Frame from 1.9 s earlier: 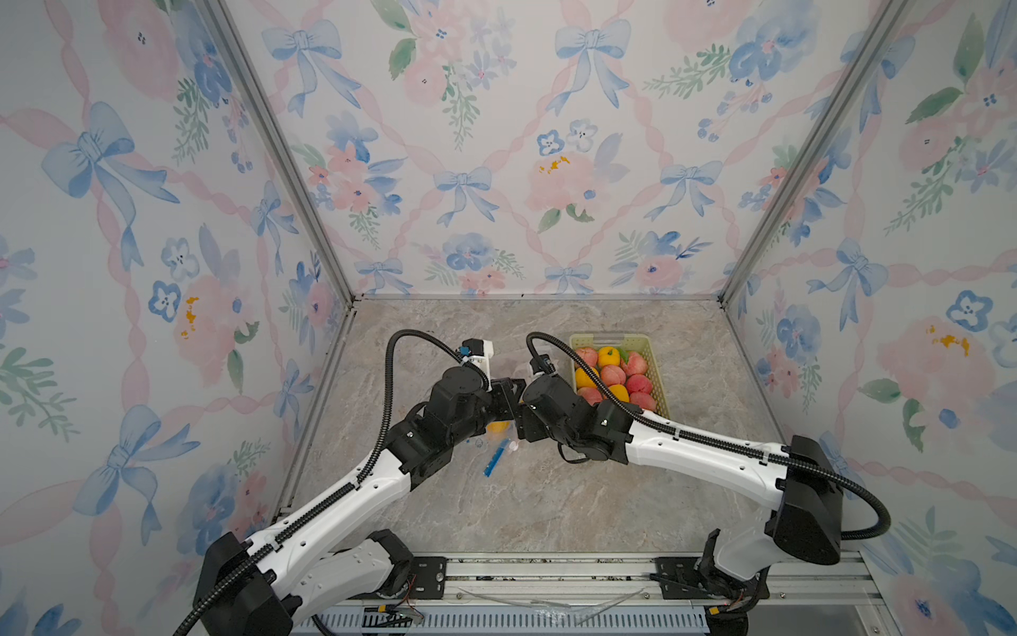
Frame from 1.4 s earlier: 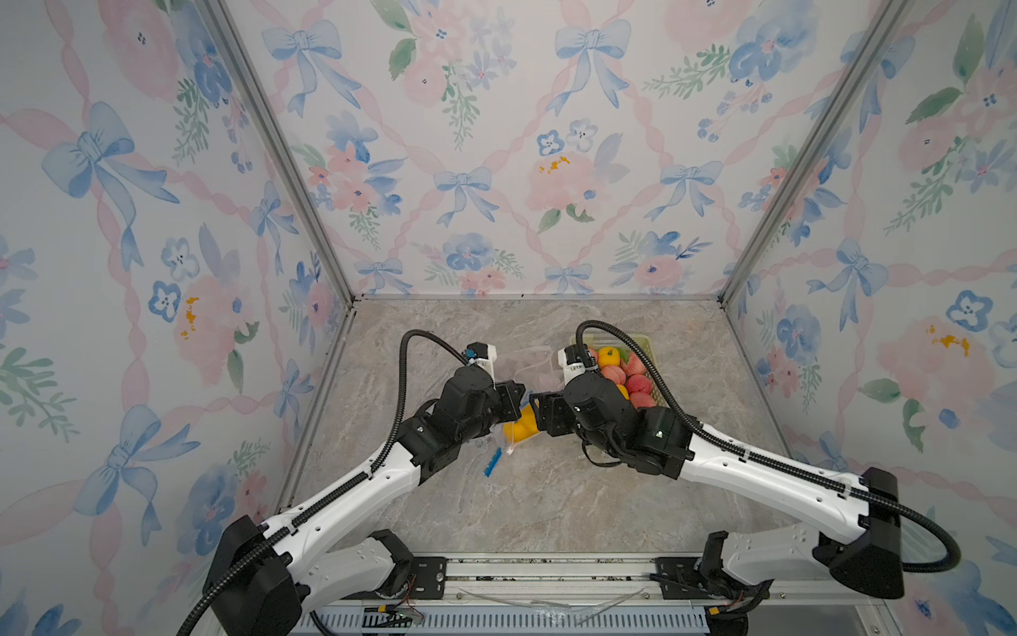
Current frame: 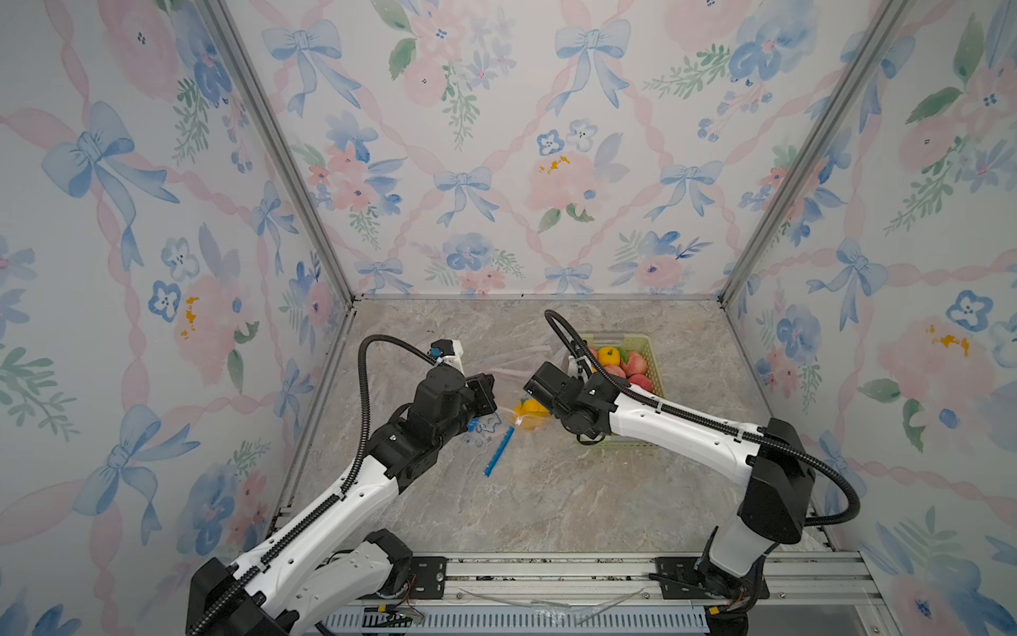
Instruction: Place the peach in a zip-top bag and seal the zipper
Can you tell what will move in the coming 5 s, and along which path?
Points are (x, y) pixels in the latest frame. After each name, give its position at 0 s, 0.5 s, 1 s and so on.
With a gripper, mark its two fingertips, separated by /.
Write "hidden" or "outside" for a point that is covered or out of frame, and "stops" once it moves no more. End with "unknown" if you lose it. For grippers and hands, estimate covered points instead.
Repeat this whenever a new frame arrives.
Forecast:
clear zip-top bag with pink zipper: (518, 397) (518, 417) (521, 413) (517, 421) (519, 426) (518, 425) (518, 425) (520, 425) (523, 426) (526, 422) (526, 417)
yellow peach: (536, 409) (526, 436) (526, 418) (520, 426) stops
yellow peach: (528, 417) (516, 432) (520, 428) (511, 437) (514, 442) (512, 441) (513, 439) stops
robot's left gripper: (491, 378)/(492, 378) (511, 389)/(512, 389) (517, 389)/(518, 389) (507, 396)/(508, 396) (503, 389)/(504, 389) (501, 384)/(524, 385) (492, 384)/(493, 384) (483, 383)/(484, 383) (498, 394)/(499, 394) (504, 396)/(505, 396) (494, 396)/(495, 396)
robot's right gripper: (565, 390)/(603, 390) (528, 402)/(562, 394) (551, 381)/(584, 378) (541, 395)/(571, 389) (540, 395)/(547, 394) (533, 398)/(540, 397) (534, 400)/(543, 399) (554, 393)/(557, 392) (532, 396)/(559, 392) (535, 399)/(562, 397) (558, 392)/(580, 395)

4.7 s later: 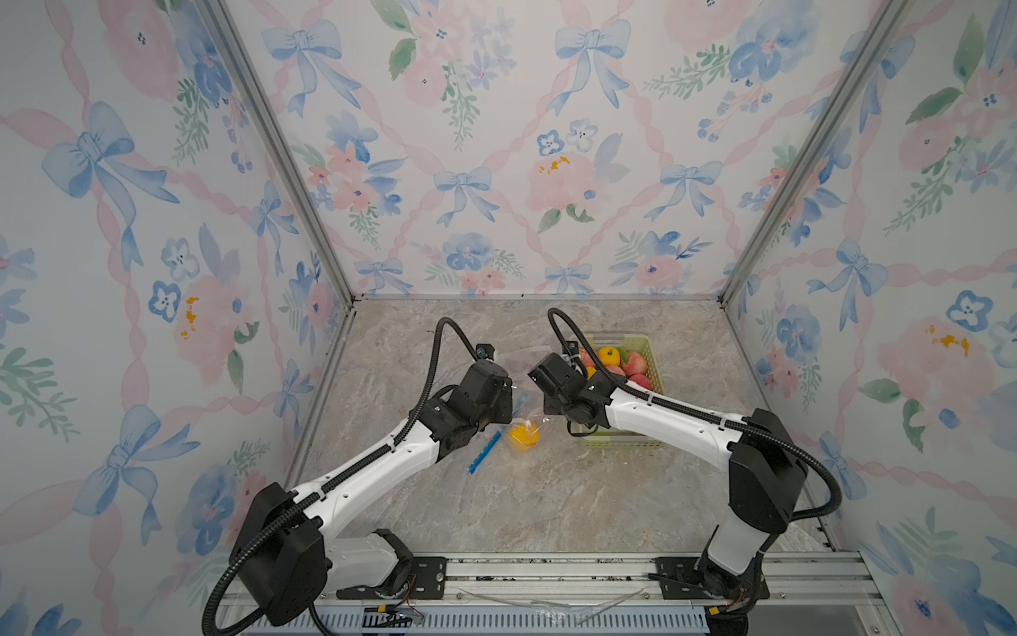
pink peach with green leaf: hidden hidden hidden (590, 399) (590, 399) hidden hidden hidden hidden (604, 378) (574, 381)
robot's right gripper: (552, 392)/(574, 393) (539, 395)/(570, 395) (533, 387)/(569, 384) (603, 389)/(633, 397) (578, 399)/(606, 408) (577, 393)/(601, 403) (576, 386)/(602, 396) (580, 381)/(604, 391) (586, 381)/(601, 387) (597, 389)/(613, 393) (580, 397)/(596, 397)

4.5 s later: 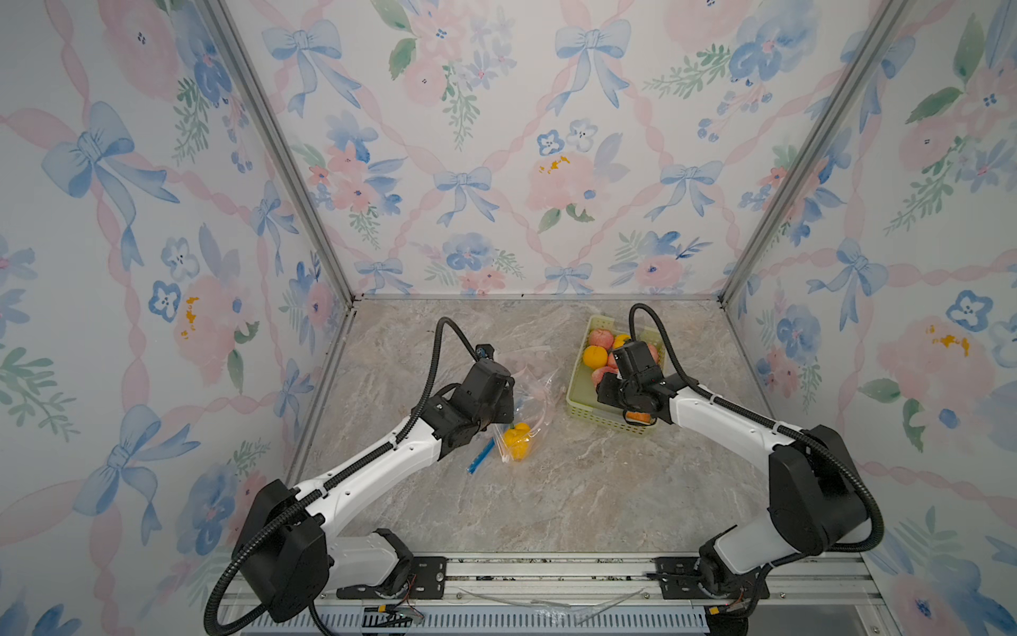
pink peach with green leaf: (604, 378) (574, 381) (544, 384) (527, 403) (521, 427) (528, 423) stops
robot's left gripper: (501, 397)/(502, 397) (506, 393)/(507, 393) (508, 392)/(509, 392) (508, 393)/(509, 393) (510, 394)/(511, 394) (509, 394)/(510, 394) (509, 395)/(510, 395) (503, 395)/(520, 394) (484, 420)/(505, 420) (490, 453)/(514, 453) (505, 444)/(519, 443)
robot's right gripper: (597, 389)/(613, 393) (580, 397)/(596, 397) (530, 403)/(547, 397) (529, 410)/(549, 404) (523, 416)/(556, 405) (574, 387)/(599, 386) (543, 414)/(565, 411) (541, 408)/(544, 408) stops

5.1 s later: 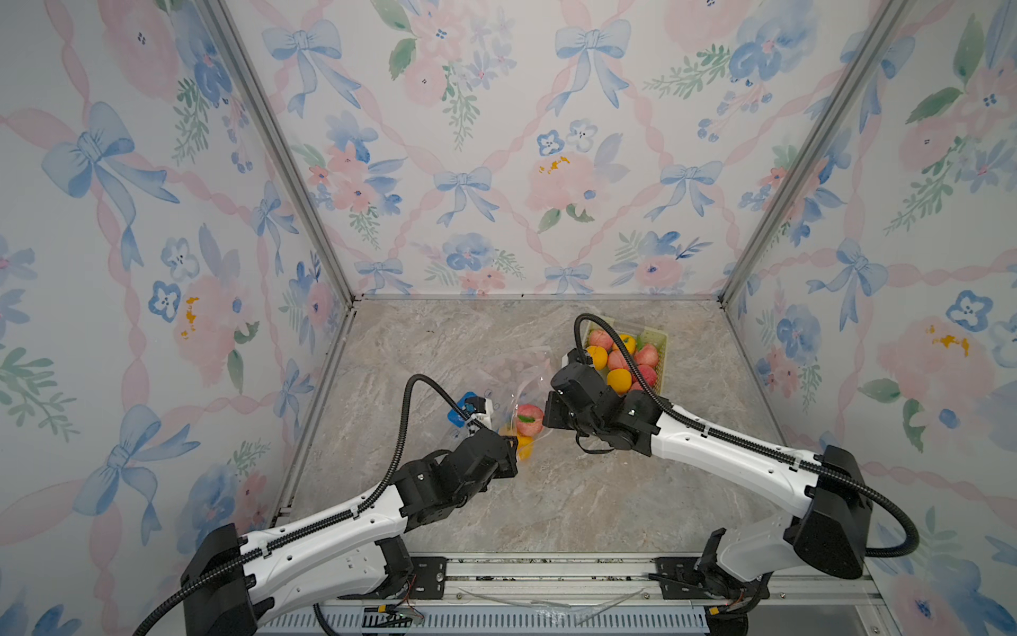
yellow peach: (521, 448) (515, 447) (510, 446) (504, 445) (502, 443) (501, 442) (502, 440) (501, 440) (501, 440) (497, 445) (494, 450)
yellow-orange peach: (618, 380) hidden hidden hidden hidden (617, 383) (617, 383) hidden (558, 382) hidden hidden
robot's left gripper: (506, 442)/(517, 440) (516, 439)/(517, 439) (511, 421)/(512, 421) (501, 427)/(502, 427) stops
robot's right gripper: (548, 405)/(549, 405) (552, 409)/(553, 409) (554, 416)/(562, 416) (548, 400)/(570, 399) (605, 371)/(633, 376) (602, 377)/(632, 378) (604, 380)/(631, 379) (605, 374)/(626, 373) (548, 386)/(569, 380) (511, 406)/(532, 399) (517, 395)/(549, 386)

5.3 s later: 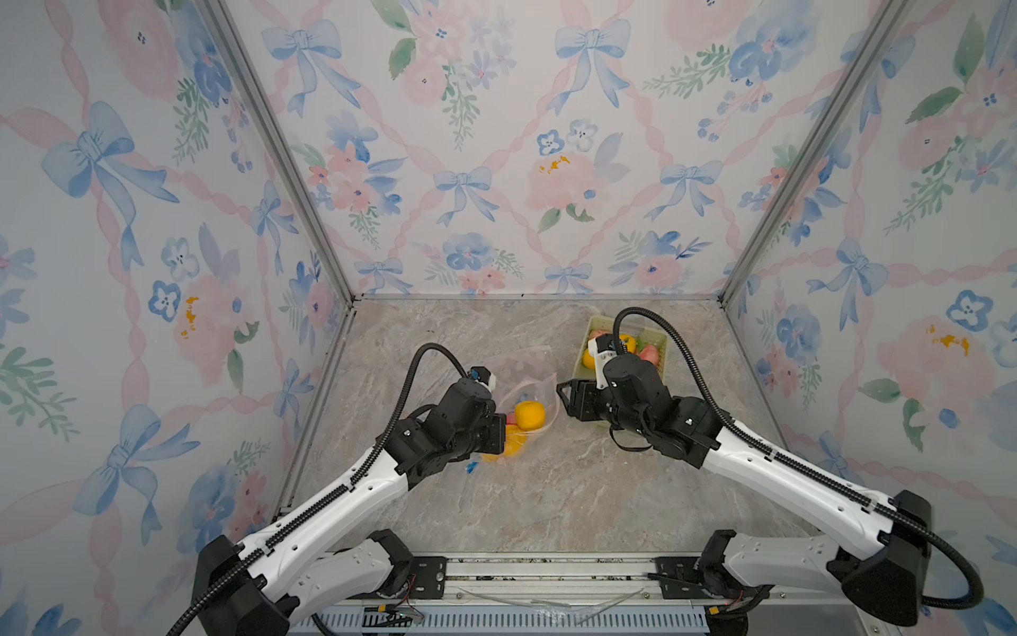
clear zip-top bag with pink zipper: (518, 420) (521, 423) (535, 423) (537, 423) (537, 423) (537, 423) (537, 421) (539, 420) (541, 420) (546, 425) (549, 429)
yellow peach: (513, 440) (515, 444) (533, 444) (536, 444) (536, 444) (536, 444) (536, 441) (534, 436) (539, 438) (546, 435) (551, 440)
yellow peach: (494, 450) (496, 453) (529, 453) (534, 453) (534, 453) (534, 453) (533, 451) (531, 444) (525, 442) stops
pink peach with green leaf: (510, 425) (513, 428) hidden hidden hidden hidden hidden hidden (548, 431) (537, 438) (538, 440)
yellow-orange peach: (529, 415) (534, 420) (539, 420) (542, 420) (542, 420) (540, 420) (539, 419) (542, 415) (547, 419) (550, 421) hidden
robot's left gripper: (503, 427)/(504, 427) (506, 430)/(508, 430) (490, 427)/(508, 431) (489, 449)/(505, 462) (500, 459)/(519, 474) (507, 450)/(525, 465) (519, 453)/(526, 460) (514, 438)/(515, 439) (526, 424)/(527, 425) stops
robot's right gripper: (556, 388)/(579, 388) (550, 407)/(555, 408) (556, 398)/(557, 398) (559, 397)/(559, 397) (558, 397)/(559, 397) (557, 397)/(558, 397) (557, 397)/(558, 397) (562, 398)/(566, 399) (565, 390)/(593, 383) (528, 399)/(552, 374) (521, 429)/(531, 401)

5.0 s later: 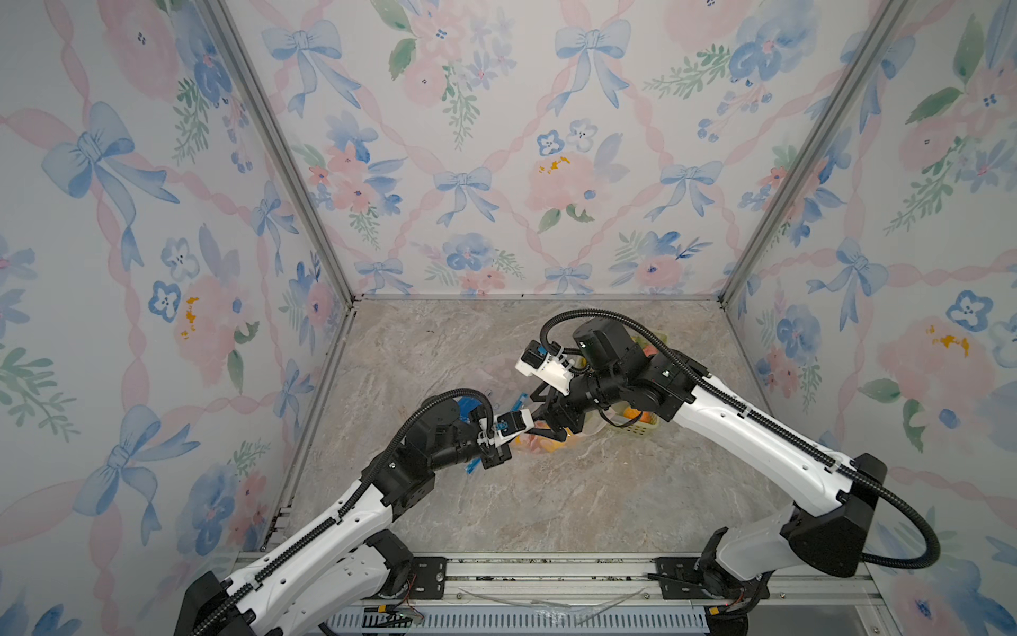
clear zip-top bag with pink zipper: (548, 429) (556, 429) (559, 432) (559, 436) (561, 439) stops
yellow peach: (550, 440) (567, 440) (570, 444) (574, 458) (572, 461) (581, 461) stops
pink peach with green leaf: (537, 440) (545, 439) (540, 439) (540, 447) (540, 452) (545, 455) stops
yellow-orange peach: hidden (553, 431) (558, 431) (558, 442) (556, 442) (561, 443) stops
robot's left gripper: (531, 422)/(532, 424) (531, 421)/(532, 422) (533, 418)/(534, 419) (511, 399)/(527, 432) (522, 405)/(530, 423) (522, 408)/(529, 425) (526, 384)/(532, 398) (532, 397)/(535, 406) (537, 405)/(538, 406) stops
robot's right gripper: (520, 429)/(531, 400) (533, 431)/(541, 408) (546, 416)/(549, 410) (548, 409)/(549, 408) (544, 406)/(544, 405) (547, 397)/(548, 396) (546, 403)/(547, 402) (546, 404)/(547, 404) (546, 411)/(549, 405) (542, 406)/(549, 391) (540, 403)/(544, 395)

